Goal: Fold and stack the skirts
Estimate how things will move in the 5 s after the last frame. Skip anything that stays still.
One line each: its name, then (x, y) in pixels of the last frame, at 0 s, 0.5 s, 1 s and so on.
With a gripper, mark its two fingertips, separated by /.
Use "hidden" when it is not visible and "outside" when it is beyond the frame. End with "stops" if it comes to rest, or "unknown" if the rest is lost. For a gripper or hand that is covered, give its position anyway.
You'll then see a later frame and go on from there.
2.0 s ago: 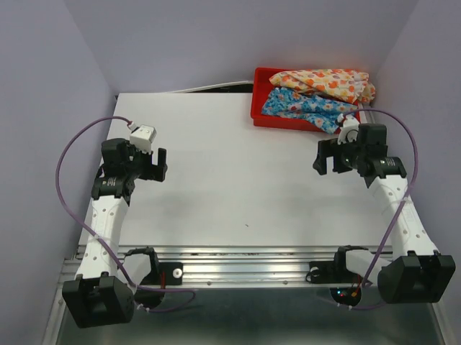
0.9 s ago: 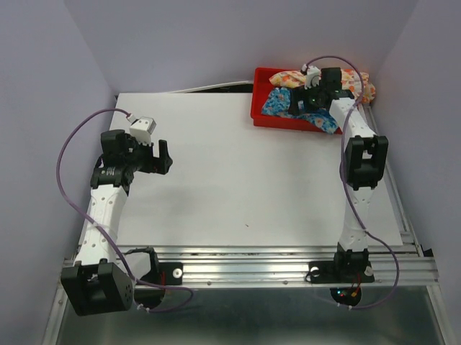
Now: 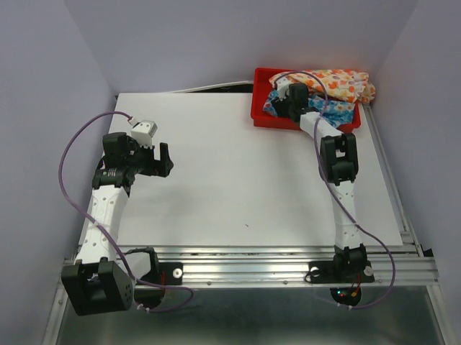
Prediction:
blue floral skirt: (308, 108) (303, 101) (285, 93) (269, 177) (277, 193) (279, 198) stops
robot's left gripper: (151, 159)/(173, 164) (151, 159)/(172, 164) (137, 137)/(160, 141) (145, 143)/(165, 150) (191, 155)/(204, 164) (213, 149)/(220, 152) (226, 163)/(233, 165) (227, 164)/(236, 165) (223, 168)/(232, 170) stops
robot's right gripper: (284, 113)/(297, 104) (295, 91)/(295, 91) (302, 41)/(302, 41) (272, 168)/(272, 168) (278, 176)/(287, 172) (272, 159)/(285, 154) (248, 171)/(258, 164) (251, 163)/(261, 157) (247, 162)/(260, 148) (248, 158)/(248, 141) (252, 173)/(250, 161)

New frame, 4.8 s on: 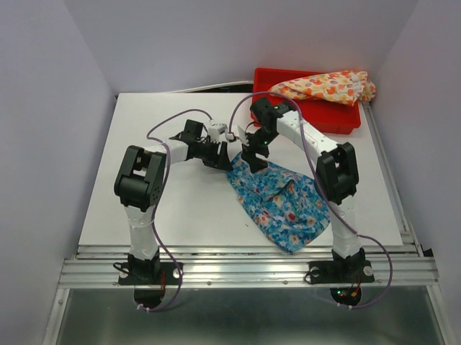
blue floral skirt: (279, 198) (280, 198) (280, 198) (274, 175) (271, 160) (275, 168) (276, 166) (256, 144) (229, 133) (208, 102) (198, 98)
robot's left gripper: (226, 167)/(233, 169) (226, 166)/(233, 168) (224, 164)/(233, 167) (211, 151)/(221, 158) (206, 135)/(214, 153) (222, 140)/(222, 161) (233, 157)/(231, 165) (194, 123)/(194, 123) (161, 114)/(161, 114) (143, 87)/(143, 87) (132, 82)/(132, 82)
robot's right gripper: (252, 173)/(249, 157) (252, 172)/(251, 165) (256, 159)/(256, 159) (277, 107)/(277, 107) (283, 112)/(283, 112) (286, 113)/(286, 113) (289, 108)/(289, 108) (302, 94)/(302, 94) (290, 90)/(290, 90) (255, 71)/(255, 71) (253, 62)/(253, 62)

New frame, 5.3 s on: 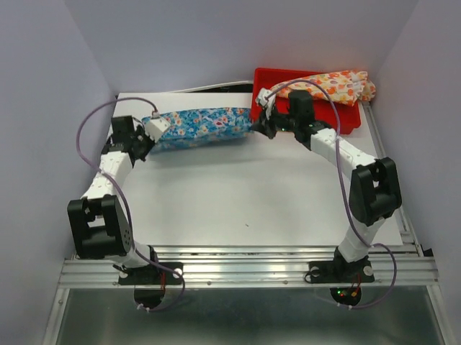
blue floral skirt: (200, 127) (201, 167) (200, 172) (200, 173) (228, 168) (222, 169) (222, 169) (233, 174) (250, 180) stops
robot's left gripper: (145, 144)/(145, 144) (149, 194)/(152, 205) (148, 171)/(153, 181) (147, 160)/(150, 163) (174, 188)/(174, 190) (252, 197)/(251, 200) (182, 153)/(184, 155) (165, 165)/(167, 168) (166, 197)/(166, 204) (192, 206)/(191, 214) (194, 202)/(193, 209)
robot's right gripper: (252, 126)/(252, 126) (263, 189)/(263, 178) (255, 176)/(261, 165) (247, 189)/(252, 185) (270, 162)/(275, 158) (269, 151)/(275, 146) (226, 184)/(231, 178) (236, 205)/(239, 198) (269, 221)/(273, 200) (298, 236)/(297, 221) (295, 233)/(295, 222)

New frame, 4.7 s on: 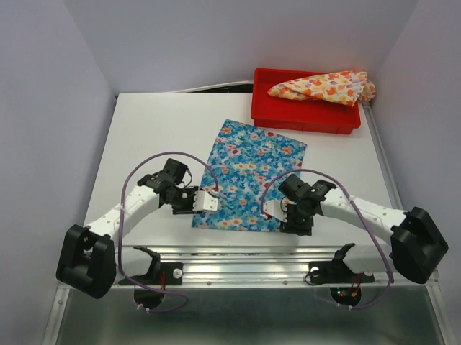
blue floral skirt: (250, 180) (250, 180) (250, 180) (250, 180) (247, 182) (241, 186) (236, 184) (236, 182) (237, 179) stops
robot's left gripper: (194, 204)/(193, 211) (193, 201)/(193, 209) (201, 207)/(199, 215) (198, 220)/(194, 230) (197, 219)/(197, 219) (192, 201)/(192, 201) (187, 160)/(187, 160) (202, 144)/(202, 144) (207, 138)/(207, 138) (183, 124)/(197, 139) (177, 185)/(181, 190)
robot's right gripper: (300, 235)/(299, 223) (293, 235)/(293, 225) (290, 226)/(290, 226) (288, 227)/(288, 227) (285, 229)/(285, 229) (277, 229)/(277, 229) (287, 186)/(287, 186) (289, 188)/(289, 188) (289, 180)/(289, 180) (286, 173)/(293, 167) (285, 179)/(285, 179)

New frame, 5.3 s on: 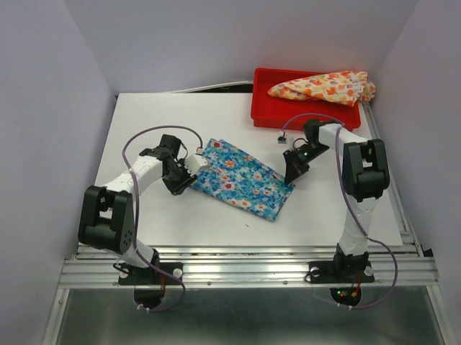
robot's left gripper: (178, 186)/(182, 193) (216, 163)/(219, 178) (271, 191)/(274, 206) (272, 190)/(277, 203) (274, 190)/(280, 204) (278, 195)/(283, 207) (277, 199)/(281, 210) (276, 198)/(281, 213) (276, 203)/(279, 211) (276, 207)/(277, 208) (275, 215)/(275, 215)
robot's right gripper: (285, 183)/(285, 183) (283, 180)/(291, 179) (291, 178)/(298, 184) (288, 175)/(294, 182) (286, 174)/(294, 186) (285, 170)/(294, 186) stops

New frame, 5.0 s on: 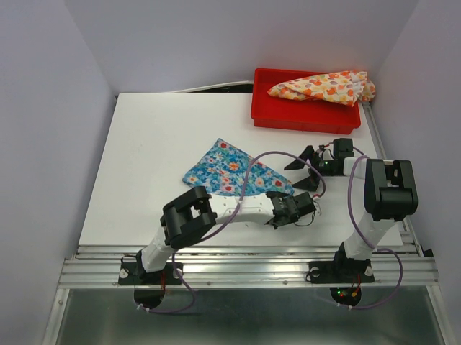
blue floral skirt: (237, 181) (238, 170) (241, 169) (241, 168) (244, 168) (243, 166) (237, 176) (236, 179) (236, 179) (235, 179) (233, 175)
robot's left gripper: (275, 215)/(275, 216) (267, 206)/(268, 207) (266, 193)/(273, 207) (198, 146)/(211, 150) (204, 176)/(211, 175) (205, 163)/(210, 162) (181, 140)/(198, 152) (216, 174)/(224, 196) (215, 166)/(228, 186) (219, 167)/(231, 188) (232, 202)/(233, 227)
robot's right gripper: (285, 170)/(294, 186) (285, 170)/(294, 186) (285, 171)/(295, 187) (275, 192)/(280, 198) (276, 159)/(288, 160) (271, 169)/(277, 170) (261, 197)/(261, 197) (260, 180)/(272, 189) (262, 204)/(277, 210) (260, 212)/(264, 214) (254, 208)/(254, 208)

